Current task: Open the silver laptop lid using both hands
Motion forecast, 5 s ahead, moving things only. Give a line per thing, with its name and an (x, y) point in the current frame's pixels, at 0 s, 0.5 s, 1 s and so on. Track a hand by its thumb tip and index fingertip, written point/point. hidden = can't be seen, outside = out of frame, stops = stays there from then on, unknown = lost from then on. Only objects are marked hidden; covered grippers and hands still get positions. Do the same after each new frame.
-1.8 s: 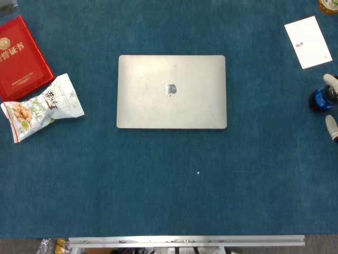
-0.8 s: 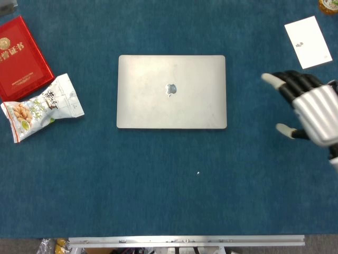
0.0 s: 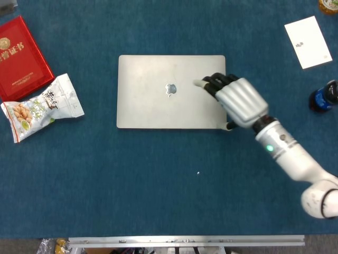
silver laptop: (172, 92) (172, 92) (172, 92) (172, 92) (171, 91) (170, 89) (170, 85) (170, 81) (172, 79) stops
right robot hand: (220, 126)/(194, 83) (201, 131)/(175, 91) (185, 135)/(158, 98) (179, 135)/(153, 99) (173, 131)/(149, 97) (170, 127)/(147, 96) (168, 120)/(149, 96) (169, 110)/(154, 91) (171, 101)/(151, 77) (171, 95)/(150, 70) (172, 88)/(151, 63)

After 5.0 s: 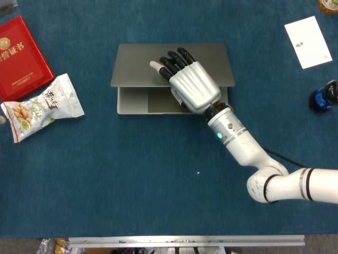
left robot hand: (0, 147)/(4, 121) (35, 144)/(48, 122) (58, 147)/(75, 124) (75, 147)/(96, 120) (87, 145)/(110, 113) (101, 143)/(126, 112) (111, 143)/(136, 114) (114, 143)/(138, 114) (112, 144)/(137, 116) (111, 145)/(135, 116) (110, 146)/(134, 117)
right robot hand: (172, 88)/(151, 63) (174, 84)/(153, 59) (174, 83)/(153, 57) (174, 83)/(152, 56) (174, 82)/(152, 56) (173, 82)/(151, 56) (172, 83)/(151, 56) (172, 82)/(150, 56) (174, 77)/(154, 50) (178, 69)/(159, 41) (183, 61)/(164, 32)

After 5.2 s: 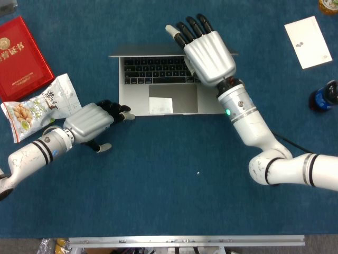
silver laptop: (173, 78) (173, 77) (172, 70) (172, 63) (172, 56) (171, 54) (171, 52) (169, 51) stops
left robot hand: (110, 146)/(134, 117) (110, 146)/(134, 117) (110, 147)/(133, 117) (110, 147)/(133, 117) (109, 147)/(132, 118) (109, 147)/(132, 118) (108, 147)/(131, 118) (106, 147)/(128, 118) (98, 141)/(119, 108) (78, 131)/(95, 94) (52, 121)/(61, 79)
right robot hand: (185, 57)/(167, 28) (193, 43)/(177, 11) (203, 29)/(189, 0) (214, 15)/(202, 0) (224, 2)/(213, 0) (228, 0)/(217, 0) (232, 0)/(222, 0) (230, 0)/(220, 0) (219, 8)/(213, 0) (248, 33)/(245, 0) (302, 60)/(302, 11)

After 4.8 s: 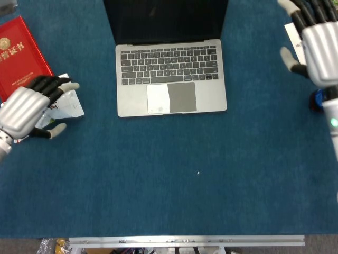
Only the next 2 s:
left robot hand: (65, 125)/(78, 86) (33, 114)/(36, 69) outside outside outside
right robot hand: (283, 49)/(279, 0) (332, 76)/(337, 26) outside outside outside

